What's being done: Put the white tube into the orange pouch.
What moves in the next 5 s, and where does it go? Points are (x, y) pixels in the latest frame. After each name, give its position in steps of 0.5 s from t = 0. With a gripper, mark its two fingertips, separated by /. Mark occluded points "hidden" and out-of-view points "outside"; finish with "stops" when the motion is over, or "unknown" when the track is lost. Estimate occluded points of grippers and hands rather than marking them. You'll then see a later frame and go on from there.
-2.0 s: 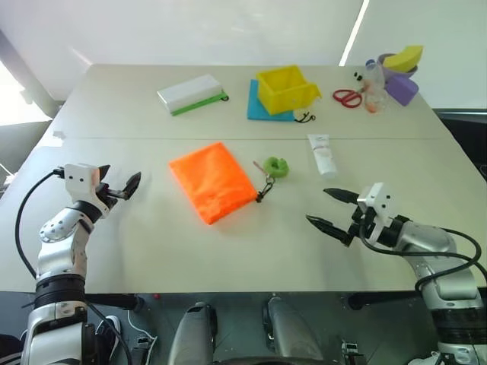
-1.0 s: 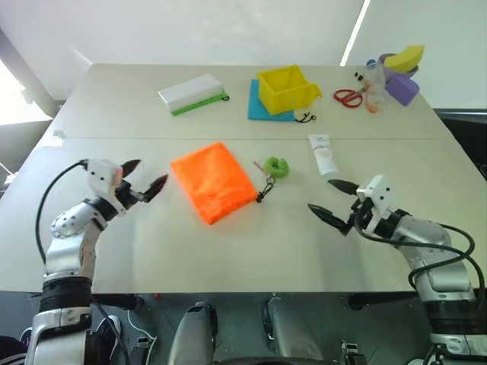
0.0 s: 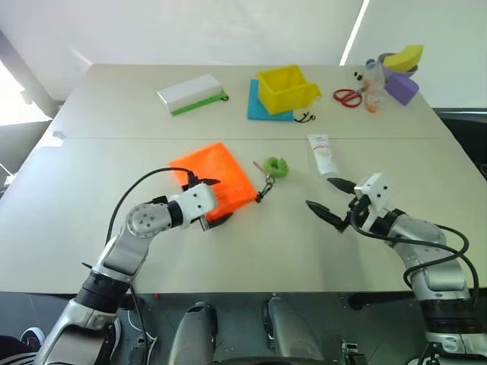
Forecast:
white tube: (323, 156) (323, 156) (323, 156) (323, 156) (323, 156) (323, 155) (316, 174) (283, 237) (260, 229) (249, 221) (235, 215)
green plush keychain: (275, 167) (275, 167) (273, 170) (266, 176) stops
left gripper: (221, 181)/(234, 213) (219, 198)/(225, 206) (220, 204)/(223, 207) (218, 215)/(221, 218) (224, 207)/(228, 210) (224, 208)/(229, 211) (226, 203)/(231, 206) (226, 203)/(230, 207) (225, 204)/(230, 208) (225, 206)/(231, 209) (228, 204)/(234, 207)
right gripper: (326, 179)/(305, 201) (327, 175)/(306, 197) (329, 172)/(307, 194) (331, 166)/(307, 186) (329, 157)/(314, 168) (332, 164)/(323, 173) (333, 183)/(322, 195) (312, 240)/(302, 262) (286, 229)/(276, 250) (269, 218)/(260, 237) (260, 213)/(251, 232)

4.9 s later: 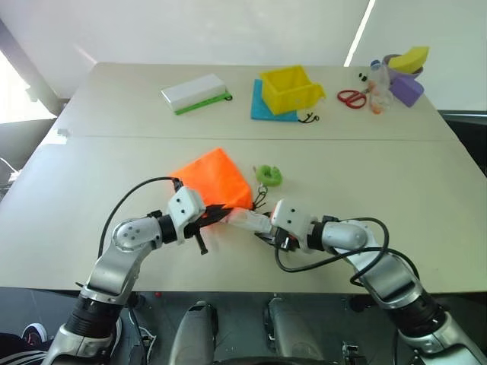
white tube: (238, 217) (222, 207) (221, 206) (220, 204) (216, 202) hidden hidden hidden hidden hidden hidden
green plush keychain: (266, 176) (266, 176) (266, 176) (266, 176) (266, 176) (266, 176) (266, 176) (266, 176) (266, 176) (276, 180) (293, 188)
left gripper: (228, 205)/(234, 208) (229, 203)/(235, 206) (230, 202)/(237, 205) (231, 202)/(238, 205) (233, 202)/(239, 205) (232, 204)/(238, 207) (231, 207)/(237, 211) (224, 219)/(231, 222) (225, 216)/(231, 219) stops
right gripper: (263, 214)/(254, 233) (248, 208)/(238, 227) (247, 207)/(237, 227) (247, 206)/(235, 226) (241, 204)/(230, 222) (229, 206)/(221, 222) (226, 210)/(214, 228) (258, 209)/(245, 233) (280, 170)/(264, 181) (286, 171)/(273, 178) (300, 184)/(294, 189)

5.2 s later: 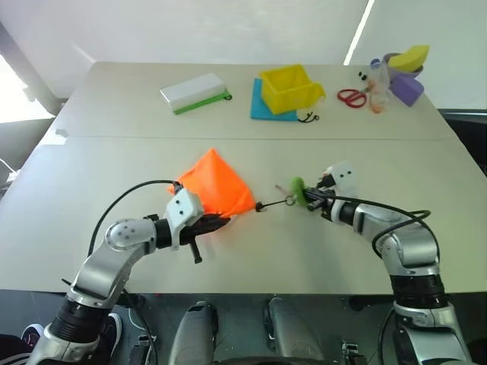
orange drawstring pouch: (212, 189) (215, 190) (215, 191) (214, 192) (214, 193) (212, 194) (210, 194) (205, 192) stops
green plush keychain: (300, 192) (302, 191) (299, 189) (296, 187) (293, 186) (292, 185) (294, 182) (309, 174) (317, 170) (320, 176) (308, 195)
left gripper: (225, 215)/(231, 219) (230, 210)/(239, 228) (242, 202)/(247, 222) (254, 200)/(255, 219) (264, 200)/(260, 217) (262, 205)/(259, 215) (257, 209)/(255, 215) (238, 213)/(236, 219) (229, 210)/(228, 220) (247, 177)/(247, 208) (185, 134)/(205, 156)
right gripper: (305, 189)/(302, 194) (308, 189)/(305, 193) (305, 187)/(302, 191) (302, 185)/(299, 189) (298, 183)/(295, 188) (297, 182)/(294, 187) (300, 179)/(297, 184) (314, 170)/(311, 175) (324, 165)/(319, 171) (333, 171)/(317, 178) (342, 167)/(315, 188)

